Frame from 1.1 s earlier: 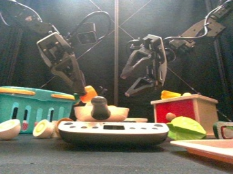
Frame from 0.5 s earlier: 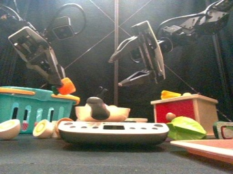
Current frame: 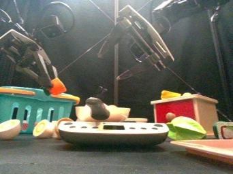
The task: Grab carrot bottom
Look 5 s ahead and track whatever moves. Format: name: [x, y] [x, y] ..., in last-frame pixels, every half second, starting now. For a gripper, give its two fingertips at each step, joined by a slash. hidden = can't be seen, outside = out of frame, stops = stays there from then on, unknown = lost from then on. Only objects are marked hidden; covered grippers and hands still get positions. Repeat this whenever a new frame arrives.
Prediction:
orange toy carrot top: [56, 87] [50, 86] [48, 86] [48, 87] [47, 88] [47, 89] [47, 89] [45, 91] stops
cream pan with grey handle: [102, 112] [102, 111] [102, 112] [108, 109] [112, 108] [109, 111] [110, 111] [110, 111] [112, 110] [113, 109] [114, 109]
left gripper: [49, 89]/[56, 84] [42, 89]/[50, 82] [39, 90]/[49, 83] [39, 91]/[48, 84] [39, 92]/[48, 85] [39, 92]/[47, 86] [39, 92]/[47, 86] [37, 94]/[47, 87] stops
right gripper: [99, 56]/[117, 79] [90, 76]/[111, 97] [91, 86]/[114, 105] [97, 95]/[121, 111] [97, 99]/[122, 111] [92, 99]/[116, 107] [92, 83]/[112, 97] [95, 84]/[118, 98] [99, 92]/[121, 103] [104, 101]/[124, 109] [107, 107]/[126, 113]

